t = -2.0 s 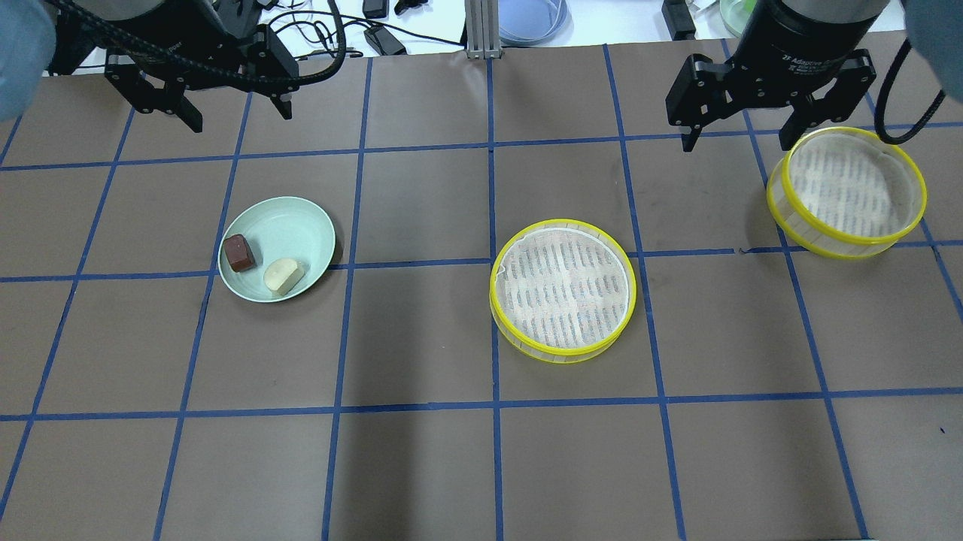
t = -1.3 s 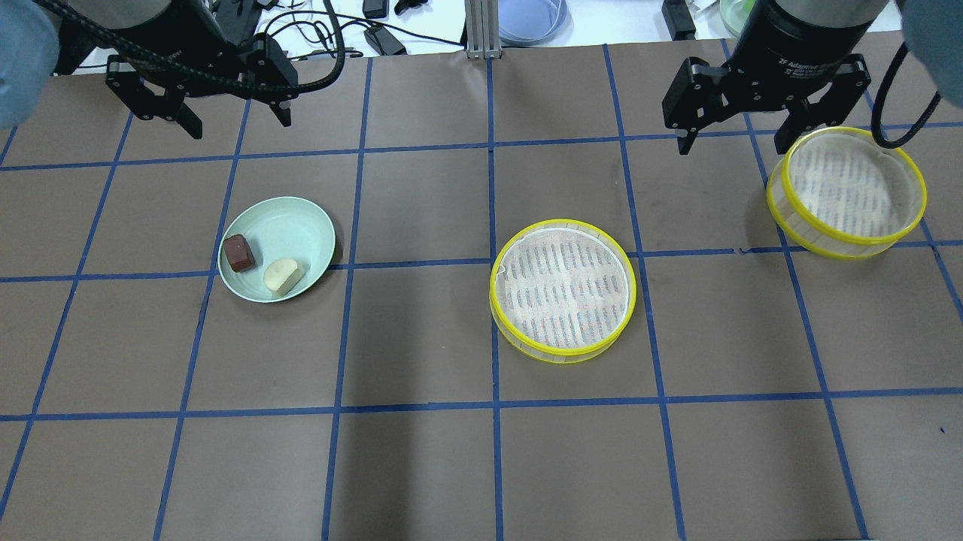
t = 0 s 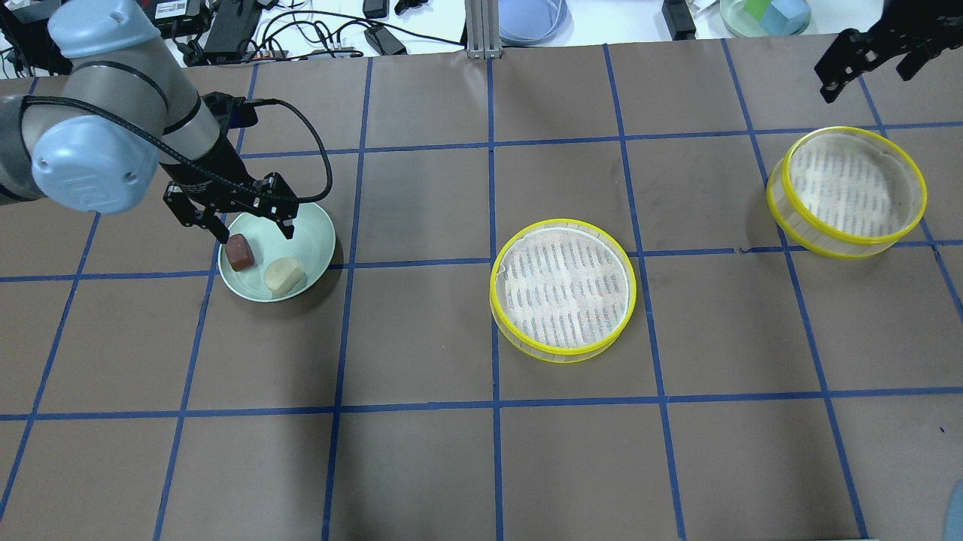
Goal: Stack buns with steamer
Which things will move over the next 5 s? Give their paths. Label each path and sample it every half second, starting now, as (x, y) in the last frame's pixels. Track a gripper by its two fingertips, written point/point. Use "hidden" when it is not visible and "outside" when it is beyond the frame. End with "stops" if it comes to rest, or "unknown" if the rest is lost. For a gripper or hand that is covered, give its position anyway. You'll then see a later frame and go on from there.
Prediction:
white bun: (283, 275) (283, 275) (283, 275) (283, 275) (281, 275) (280, 276) (317, 272) (371, 265) (408, 263) (417, 265) (434, 265)
yellow-rimmed steamer tray: (846, 192) (846, 192) (846, 193) (854, 207) (872, 210) (836, 201) (743, 218) (632, 247) (569, 268) (602, 259) (649, 246)
robot's left gripper: (242, 249)/(299, 244) (265, 261)/(315, 256) (268, 261)/(316, 257) (261, 265)/(306, 261) (266, 271)/(305, 267) (282, 271)/(291, 270) (284, 248)/(290, 247) (354, 243)/(360, 242) (411, 252)/(416, 251) (414, 254)/(420, 252) (426, 257)/(431, 255)
robot's right gripper: (857, 104)/(924, 82) (894, 160)/(946, 140) (893, 199)/(937, 184) (908, 203)/(919, 200) (932, 188)/(938, 186) (908, 178)/(914, 176) (764, 209)/(770, 209) (649, 236)/(655, 236) (636, 258)/(642, 257) (643, 251)/(649, 250) (748, 217)/(754, 215)

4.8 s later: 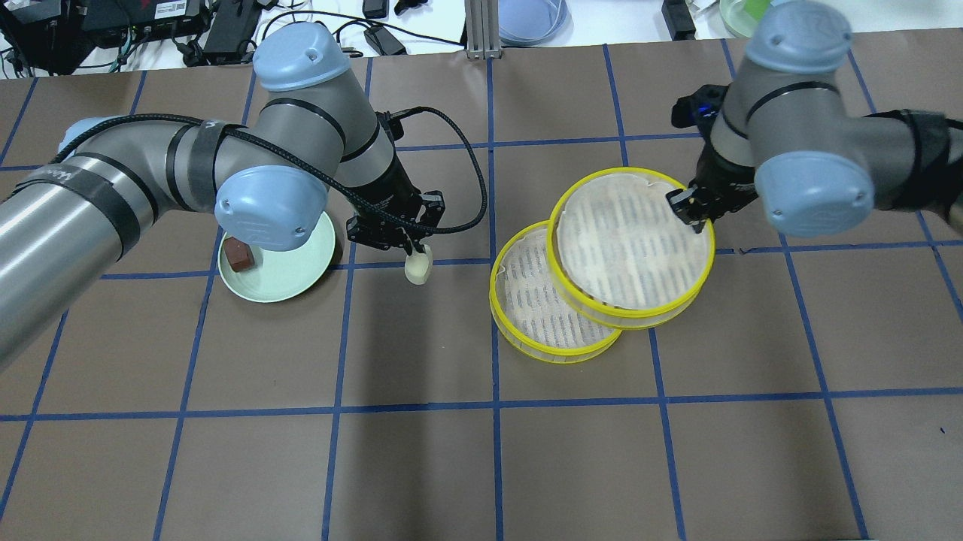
white bun: (418, 266) (450, 264) (481, 263) (507, 268) (533, 273) (552, 277) hidden hidden hidden hidden hidden
yellow-rimmed steamer tray: (630, 248) (667, 243) (703, 239) (700, 241) (697, 242) (676, 245) (601, 253) (569, 261) (561, 271) (567, 276) (571, 277)
robot's left gripper: (416, 254)/(422, 253) (453, 255)/(458, 253) (517, 249)/(522, 246) (544, 262)/(561, 251) (533, 267)/(572, 241) (496, 245)/(542, 220) (372, 205)/(425, 190) (260, 196)/(313, 189) (207, 215)/(257, 210) (222, 235)/(269, 230) (223, 241)/(268, 236)
robot's right gripper: (691, 229)/(697, 228) (764, 215)/(770, 214) (767, 217)/(772, 215) (766, 217)/(772, 216) (766, 219)/(771, 217) (751, 224)/(756, 223) (672, 238)/(678, 238) (627, 248)/(632, 248) (626, 254)/(632, 253) (634, 258)/(639, 256) (636, 258)/(642, 257)

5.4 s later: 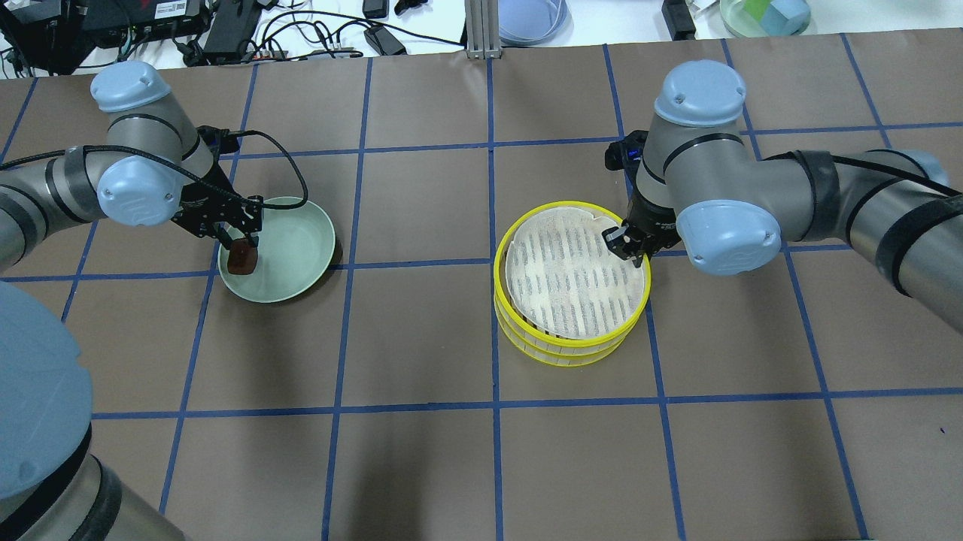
brown bun: (242, 257) (242, 261) (245, 253) (271, 235) (375, 241) (482, 252) (515, 257) (532, 259) (536, 259) stops
robot's left gripper: (229, 246)/(259, 242) (243, 251)/(250, 250) (240, 233)/(248, 233) (262, 219)/(268, 218) (371, 222)/(378, 221) (485, 233)/(492, 230) (524, 242)/(530, 239) (535, 247)/(549, 241) (514, 248)/(567, 226) (433, 211)/(498, 198) (338, 183)/(408, 176)
robot's right gripper: (636, 262)/(641, 261) (627, 255)/(652, 249) (632, 192)/(700, 177) (661, 147)/(747, 135) (662, 134)/(752, 131) (662, 128)/(752, 127) stops

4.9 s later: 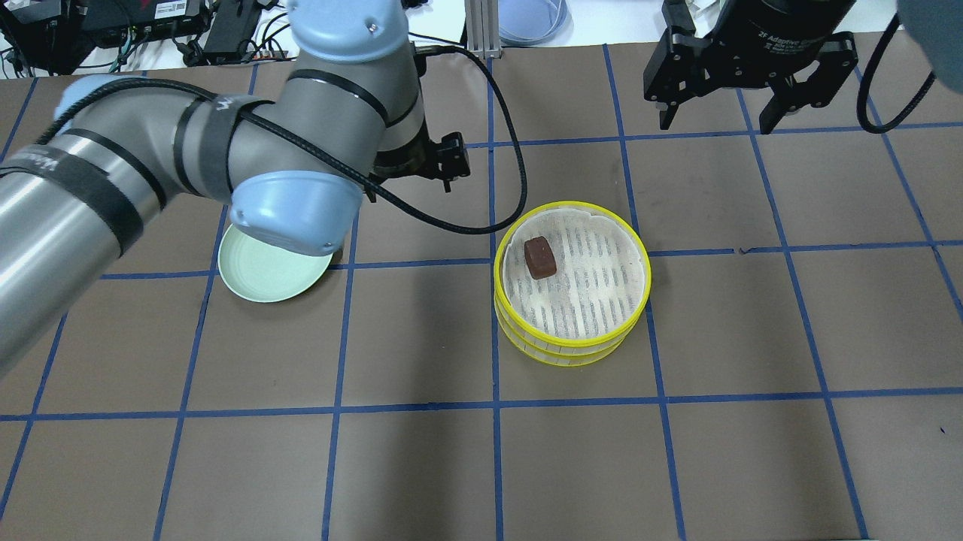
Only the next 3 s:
robot's left gripper: (359, 190)/(427, 181) (284, 170)/(359, 163) (242, 166)/(320, 158) (212, 165)/(293, 154) (205, 167)/(286, 156) (192, 134)/(276, 123) (207, 132)/(290, 120)

